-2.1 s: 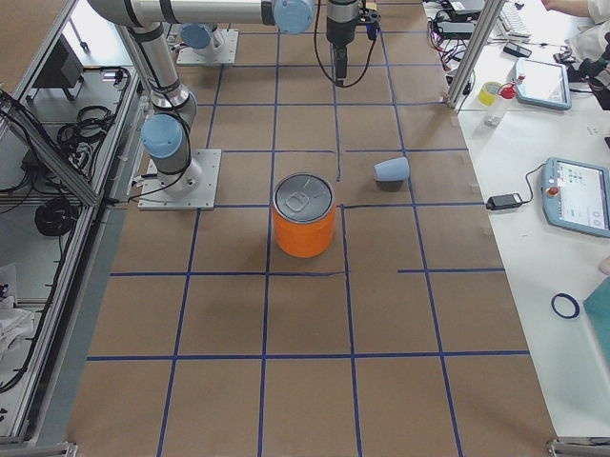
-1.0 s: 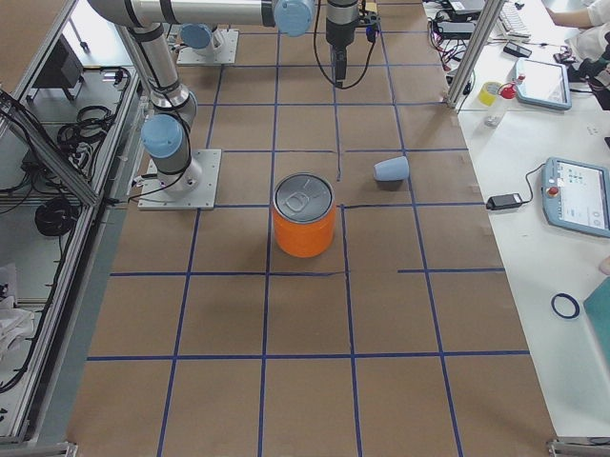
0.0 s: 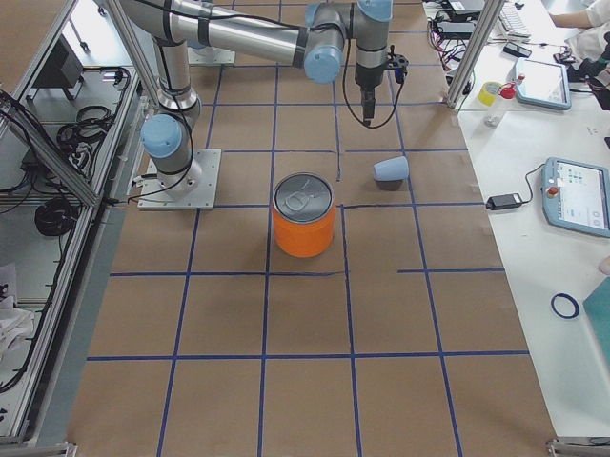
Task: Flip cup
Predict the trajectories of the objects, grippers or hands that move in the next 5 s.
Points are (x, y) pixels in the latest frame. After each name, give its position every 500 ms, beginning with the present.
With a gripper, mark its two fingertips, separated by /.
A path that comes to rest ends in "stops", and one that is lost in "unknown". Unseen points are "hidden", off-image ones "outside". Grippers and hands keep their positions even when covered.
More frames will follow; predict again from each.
light blue cup: (392, 169) (392, 169) (392, 169) (392, 170) (391, 170) (391, 170) (392, 162) (393, 152) (375, 123) (357, 97) (344, 87)
robot's right gripper: (382, 125)/(385, 144) (396, 146)/(400, 165) (397, 156)/(401, 176) (399, 165)/(402, 184) (401, 164)/(402, 184) (403, 163)/(400, 183) (403, 166)/(399, 184) (403, 149)/(404, 167) (377, 106)/(387, 118) (343, 82)/(359, 89) (328, 77)/(347, 78)

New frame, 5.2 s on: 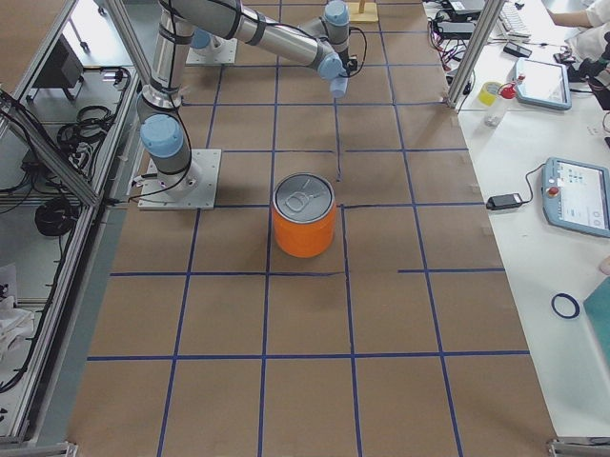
robot's left gripper: outside outside outside outside outside outside/(331, 3) outside/(332, 6) (336, 19)/(341, 24) (343, 44)/(348, 48) (347, 63)/(352, 65) (344, 77)/(348, 80)
robot's right gripper: (329, 77)/(348, 77) (329, 82)/(348, 81) (330, 83)/(349, 83) (330, 85)/(348, 85) (330, 85)/(348, 85) (330, 80)/(351, 81) (335, 65)/(356, 71) (327, 60)/(347, 73) (328, 59)/(340, 76) (341, 55)/(347, 73) (345, 54)/(346, 73)

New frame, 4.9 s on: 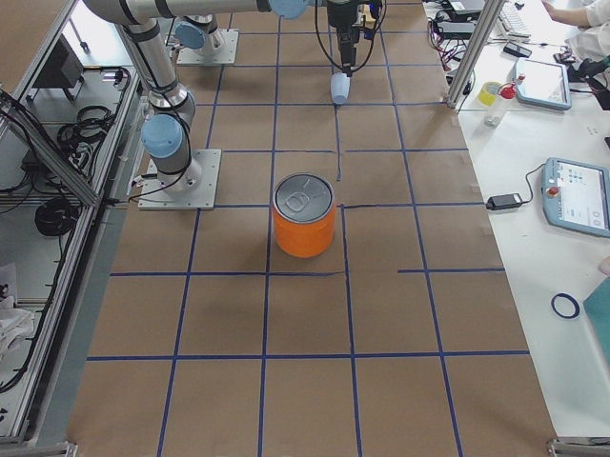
light blue cup: (340, 89) (340, 89) (340, 89) (342, 85) (346, 74) (353, 58) (360, 41) (364, 33) (362, 36) stops
robot's left gripper: (344, 76)/(349, 78) (341, 80)/(346, 83) (340, 85)/(343, 87) (346, 80)/(348, 82) (353, 68)/(353, 68) (364, 44)/(364, 44) (369, 32)/(369, 33) (366, 36)/(366, 36) (365, 33)/(366, 38) (356, 6)/(360, 19) outside

